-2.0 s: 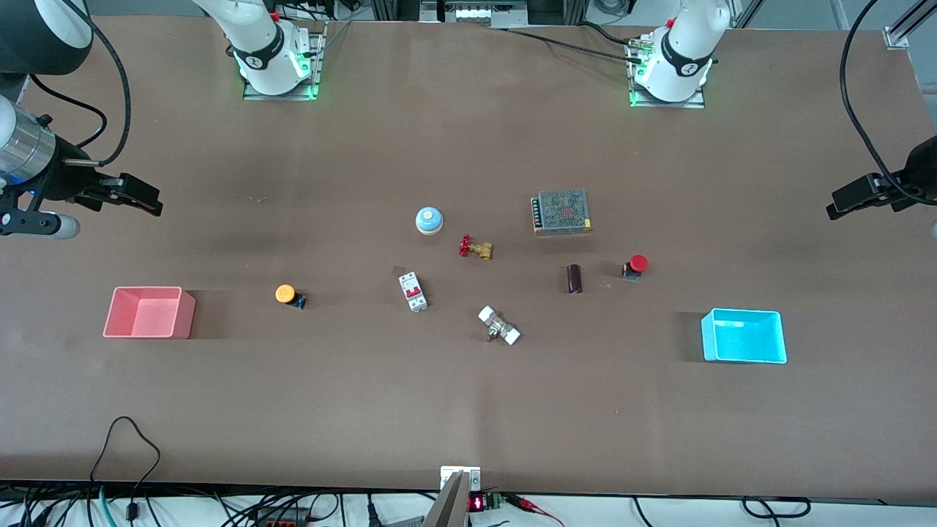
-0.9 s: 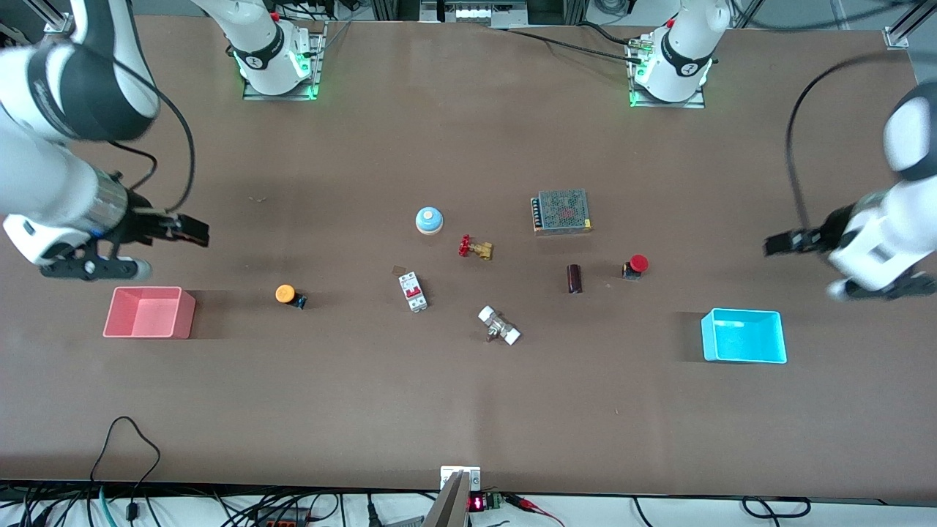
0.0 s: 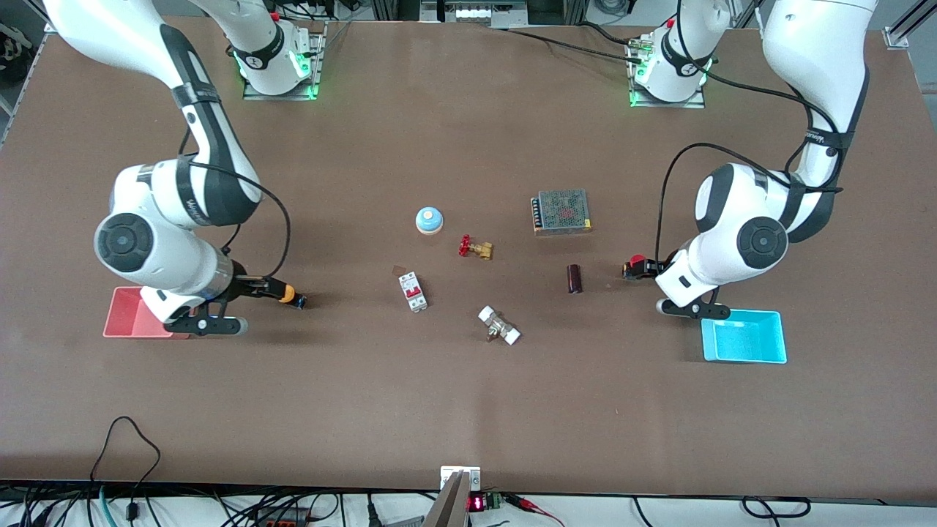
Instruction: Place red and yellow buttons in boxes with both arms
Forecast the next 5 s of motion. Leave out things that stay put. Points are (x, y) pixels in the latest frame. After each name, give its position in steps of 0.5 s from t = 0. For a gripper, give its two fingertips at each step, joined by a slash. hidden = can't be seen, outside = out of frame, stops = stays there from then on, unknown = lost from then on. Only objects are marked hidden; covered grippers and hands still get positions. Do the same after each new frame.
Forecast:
yellow push button: (290, 296) (290, 296) (290, 296) (290, 296) (289, 295) (287, 295) (282, 294) (209, 280) (127, 277) (130, 309) (137, 311)
red push button: (635, 266) (635, 266) (635, 266) (635, 266) (661, 274) (711, 290) (759, 305) (773, 325) (770, 334) (753, 332) (751, 333)
robot's left gripper: (638, 275)/(678, 279) (622, 266)/(659, 268) (616, 263)/(653, 264) (613, 264)/(643, 265) (618, 266)/(634, 266) (656, 285)/(673, 284) (736, 306)/(756, 304) (753, 323)/(772, 323) (749, 330)/(768, 331) (735, 328)/(752, 329) (727, 327)/(744, 328)
robot's right gripper: (234, 293)/(278, 295) (252, 296)/(293, 298) (257, 293)/(297, 294) (261, 297)/(300, 298) (271, 299)/(299, 299) (276, 300)/(294, 300) (274, 303)/(289, 303) (194, 285)/(213, 283) (110, 284)/(130, 282) (119, 314)/(138, 312) (122, 318)/(141, 316)

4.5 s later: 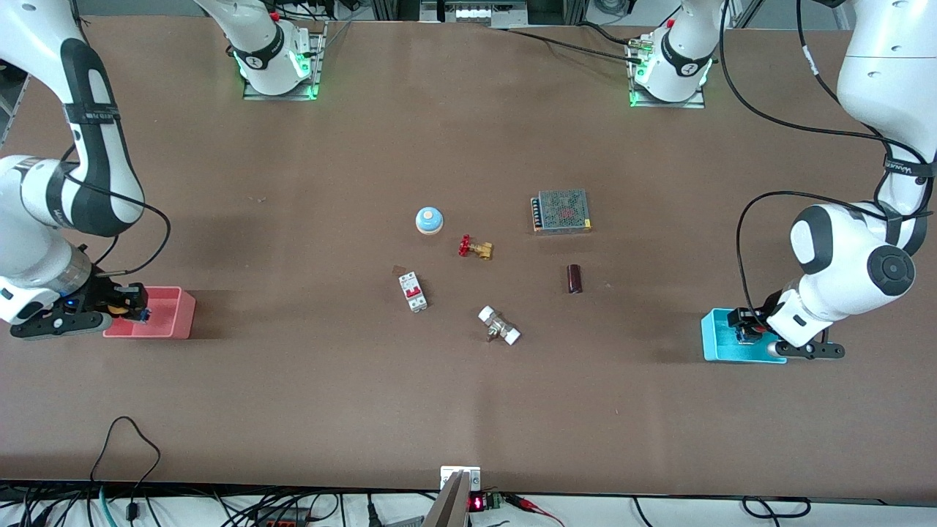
yellow push button: (130, 309) (137, 311) (145, 314) (150, 314) (153, 312) stops
robot's left gripper: (735, 328)/(752, 329) (726, 327)/(744, 328) (724, 328)/(741, 328) (726, 330)/(749, 331) (728, 335)/(767, 336) (747, 328)/(793, 332) (776, 299)/(831, 304) (815, 263)/(873, 263) (809, 246)/(864, 240) (813, 236)/(868, 230) (818, 219)/(874, 213)
robot's right gripper: (119, 314)/(138, 312) (122, 318)/(141, 316) (129, 323)/(148, 321) (136, 324)/(155, 322) (144, 315)/(162, 313) (145, 314)/(163, 313) (145, 314)/(163, 312) (140, 314)/(167, 312) (132, 314)/(171, 310) (113, 308)/(158, 303) (99, 248)/(152, 242)

